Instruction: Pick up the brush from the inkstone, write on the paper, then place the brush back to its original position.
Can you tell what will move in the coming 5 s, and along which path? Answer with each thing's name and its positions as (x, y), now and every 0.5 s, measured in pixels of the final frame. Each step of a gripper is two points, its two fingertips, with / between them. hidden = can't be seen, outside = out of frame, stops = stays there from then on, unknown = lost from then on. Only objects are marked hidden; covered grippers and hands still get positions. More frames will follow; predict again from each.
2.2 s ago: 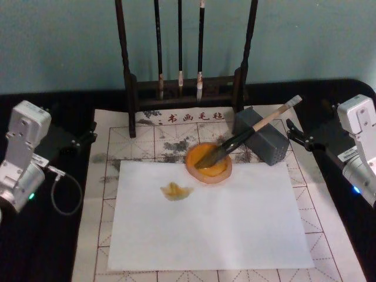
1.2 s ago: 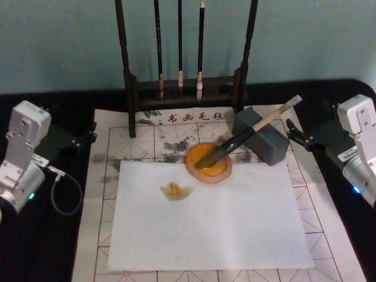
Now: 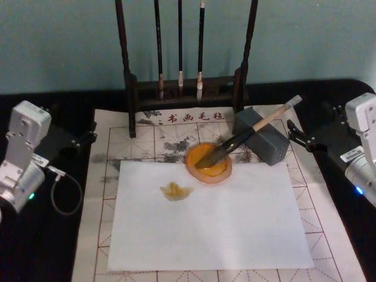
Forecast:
large calligraphy brush with wooden handle: (247, 133) (247, 133) (247, 133) (247, 133) (247, 133) (247, 133) (247, 133) (247, 133) (247, 132) (246, 130) (247, 126)
robot's right gripper: (290, 120)/(324, 103) (287, 121)/(317, 117) (278, 110)/(300, 120) (275, 100)/(293, 117) (270, 96)/(285, 115) (270, 94)/(284, 115) (270, 94)/(285, 114) (272, 96)/(283, 112) (276, 101)/(280, 107) (277, 103)/(280, 107) (277, 95)/(279, 99)

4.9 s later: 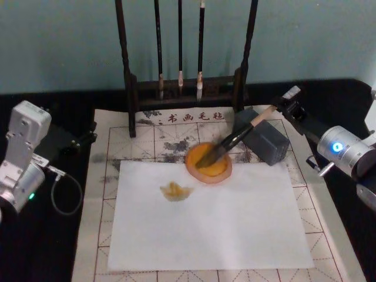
large calligraphy brush with wooden handle: (246, 128) (250, 116) (254, 104) (247, 101) (241, 102) (235, 107) (232, 110) (231, 111) (231, 113) (230, 116) (230, 122)
robot's right gripper: (277, 98)/(279, 102) (279, 82)/(282, 85) (276, 69)/(280, 70) (264, 67)/(269, 66) (255, 71)/(260, 69) (245, 77)/(251, 74) (239, 81)/(245, 78) (237, 84)/(243, 80) (238, 85)/(243, 80) (237, 88)/(243, 83) (235, 97)/(240, 91)

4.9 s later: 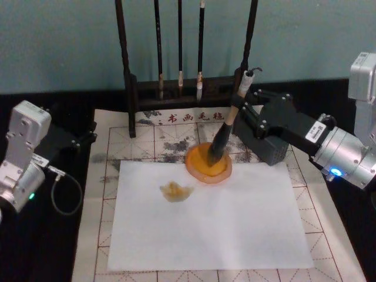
large calligraphy brush with wooden handle: (230, 120) (231, 130) (237, 133) (241, 129) (240, 130) (220, 146) (214, 164) (225, 166) (238, 164) (245, 147) (247, 119)
robot's right gripper: (235, 95)/(240, 89) (237, 105)/(242, 100) (244, 107)/(249, 102) (253, 107)/(258, 101) (246, 101)/(252, 95) (223, 119)/(228, 113) (218, 142)/(222, 135) (227, 142)/(231, 136) (243, 140)/(248, 133) (256, 131)/(260, 125) (259, 93)/(264, 88)

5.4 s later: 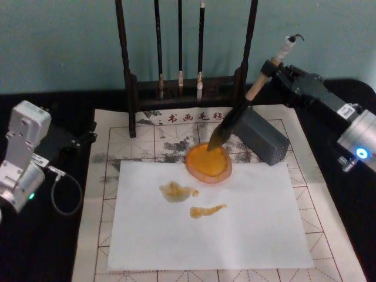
large calligraphy brush with wooden handle: (248, 97) (250, 103) (251, 111) (250, 119) (249, 122) (249, 125) (248, 126) (248, 127) (248, 129) (249, 131) (249, 132)
robot's right gripper: (268, 62)/(273, 60) (275, 64)/(278, 66) (278, 80)/(281, 83) (278, 88)/(281, 92) (280, 92)/(282, 96) (278, 95)/(281, 99) (277, 98)/(280, 102) (277, 98)/(280, 103) (274, 95)/(280, 104) (271, 90)/(284, 109) (270, 89)/(285, 111)

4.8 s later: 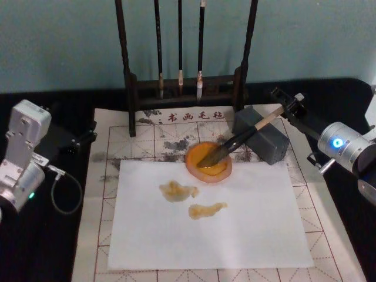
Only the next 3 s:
robot's right gripper: (270, 89)/(285, 110) (276, 94)/(290, 116) (293, 109)/(311, 126) (279, 128)/(309, 125) (277, 138)/(309, 128) stops

